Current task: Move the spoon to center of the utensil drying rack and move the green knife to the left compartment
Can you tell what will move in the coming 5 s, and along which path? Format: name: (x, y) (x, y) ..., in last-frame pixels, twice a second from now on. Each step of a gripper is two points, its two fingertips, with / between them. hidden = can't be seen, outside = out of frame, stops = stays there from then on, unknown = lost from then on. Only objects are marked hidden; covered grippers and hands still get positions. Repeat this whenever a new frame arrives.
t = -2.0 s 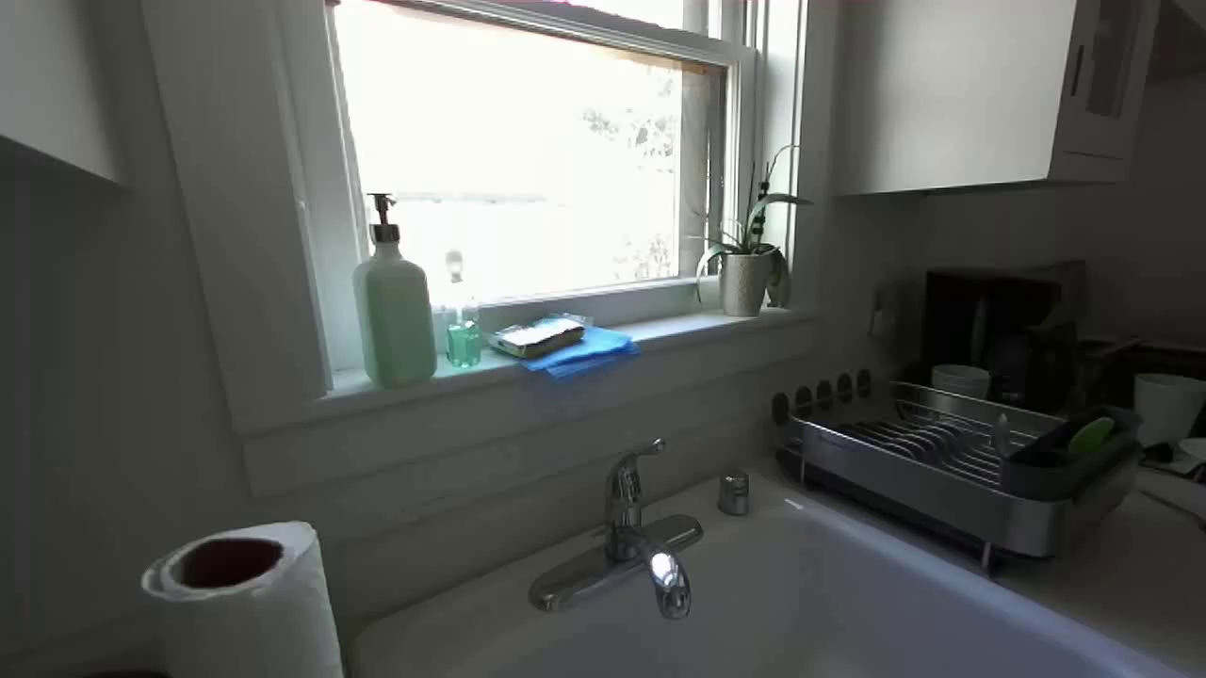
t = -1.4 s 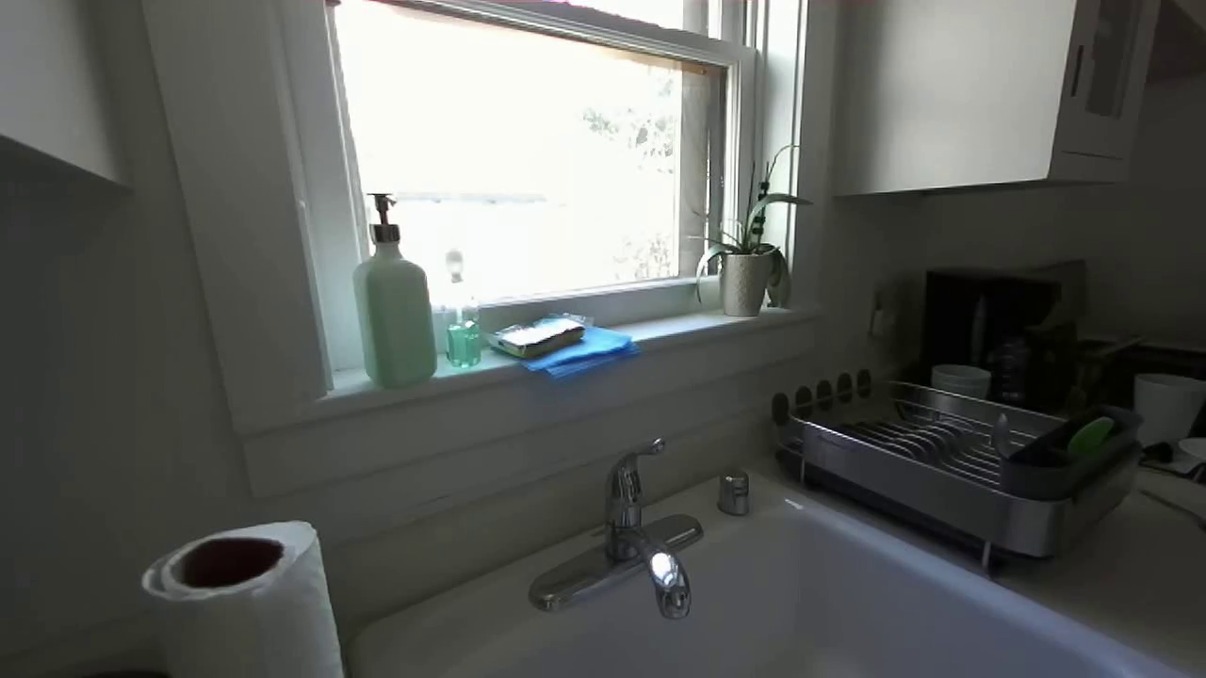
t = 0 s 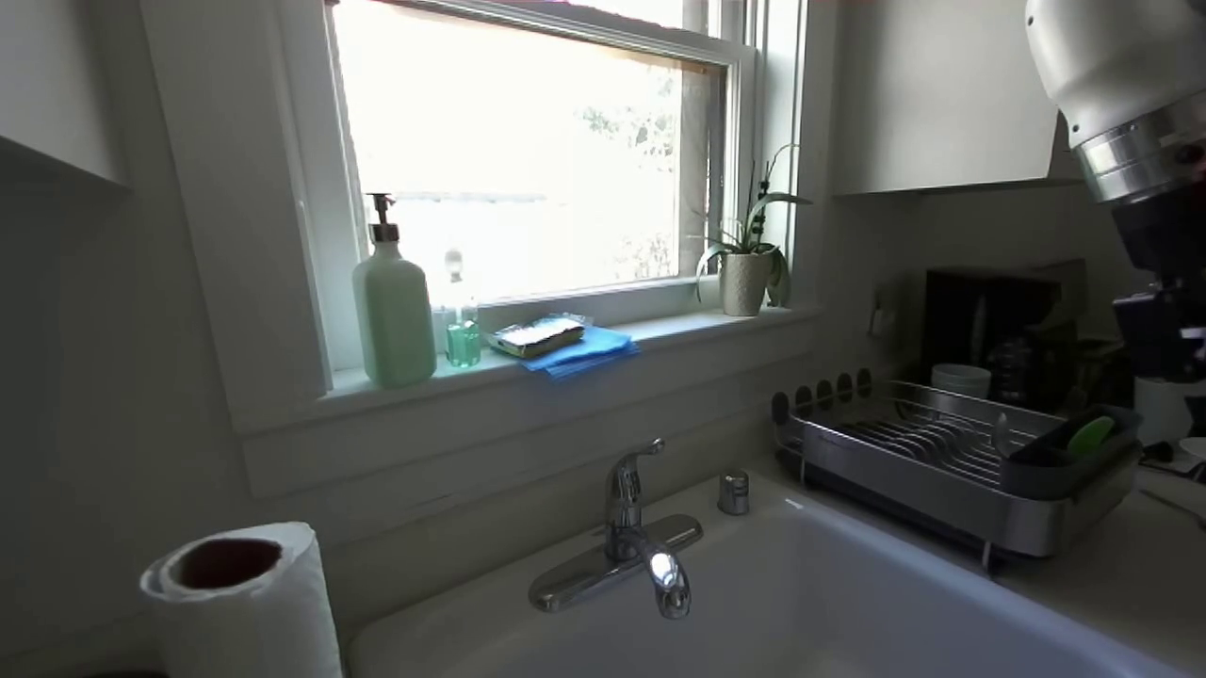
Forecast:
metal spoon: (1008, 452) (1008, 452) (1008, 452) (1008, 452) (1008, 451) (1009, 434) (1022, 383) (1051, 335) (1075, 360) (1064, 377) (1059, 405)
gripper: outside (1151, 399)/(1046, 411) (1069, 413)/(975, 414) (1024, 431)/(962, 431) (996, 435)/(982, 435) (993, 418)/(988, 418) (1012, 351)/(1007, 351) (1045, 301)/(1040, 300) (1069, 326)/(1064, 326) (1055, 345)/(1050, 344) (1046, 381)/(1041, 381)

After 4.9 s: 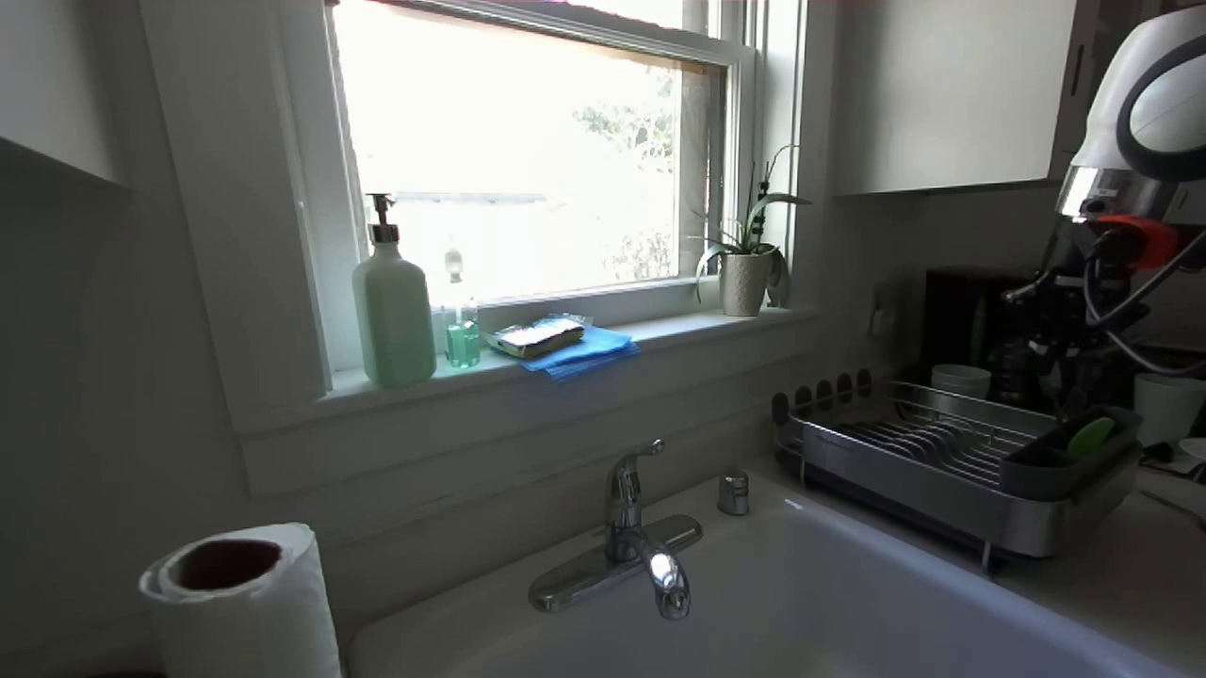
gripper: (1047, 372)/(1042, 371) (1052, 400)/(1047, 399) (1074, 405)/(1033, 402) (1110, 409)/(1026, 409) (1146, 413)/(1053, 419) (1162, 428)/(1070, 430) (1145, 445)/(1087, 443) (1136, 440)/(1092, 439) (1117, 432)/(1098, 432) (1107, 429)/(1103, 429) (1110, 411)/(1106, 411)

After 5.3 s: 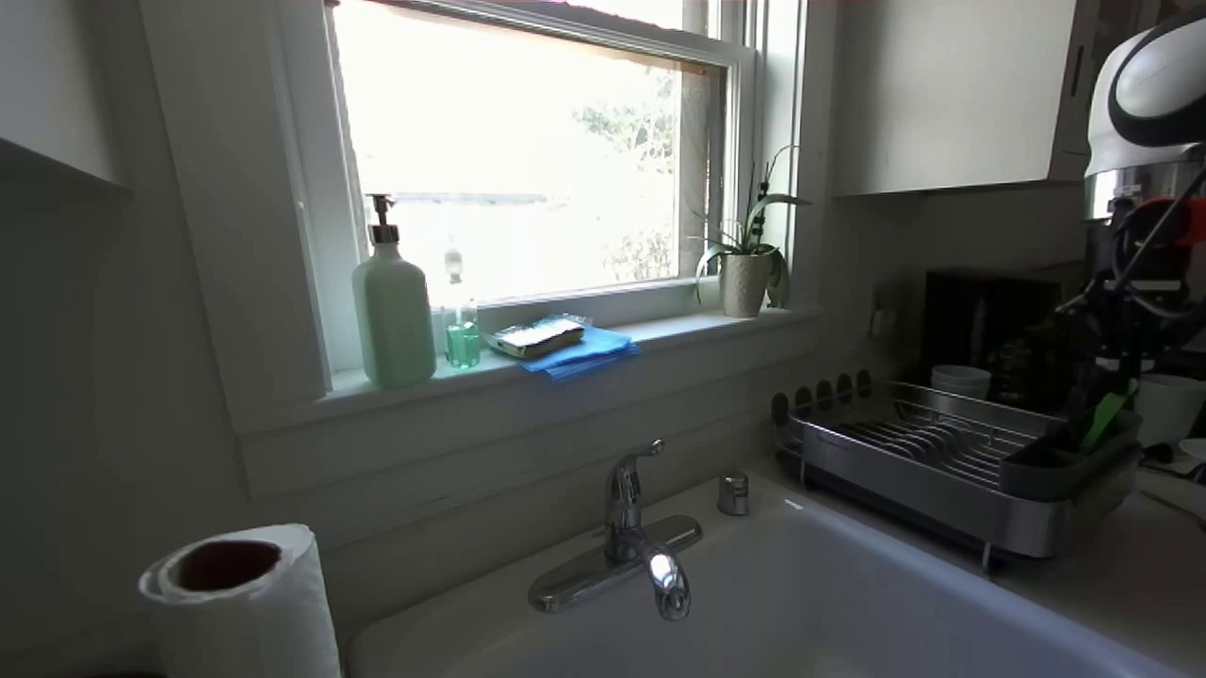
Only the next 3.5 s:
green knife: (1100, 426) (1125, 394) (1119, 379) (1088, 402) (1075, 426) (1071, 439) (1072, 452) (1072, 452)
gripper: (1126, 393)/(1122, 393) (1164, 348)/(1160, 348) (1161, 326)/(1156, 326) (1124, 351)/(1120, 351) (1106, 385)/(1103, 385) (1090, 412)/(1086, 413) (1097, 429)/(1076, 431) (1130, 392)/(1063, 395)

